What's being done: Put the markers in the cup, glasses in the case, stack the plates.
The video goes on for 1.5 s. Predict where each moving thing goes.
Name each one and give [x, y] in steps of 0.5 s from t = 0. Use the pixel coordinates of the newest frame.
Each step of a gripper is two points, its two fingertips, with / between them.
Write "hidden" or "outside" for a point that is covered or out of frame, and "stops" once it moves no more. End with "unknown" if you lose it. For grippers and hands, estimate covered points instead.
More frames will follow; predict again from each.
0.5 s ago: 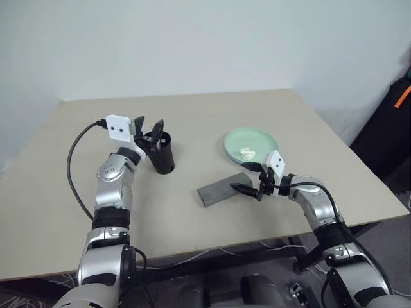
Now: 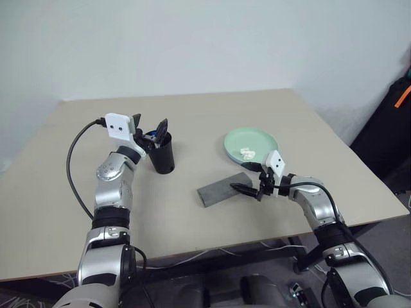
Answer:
left gripper: [141, 114]/[167, 118] [142, 103]/[168, 107] [158, 134]/[181, 144] [184, 164]/[202, 180]
right gripper: [241, 164]/[230, 184] [241, 164]/[230, 184] [242, 164]/[232, 184] [252, 163]/[241, 182]

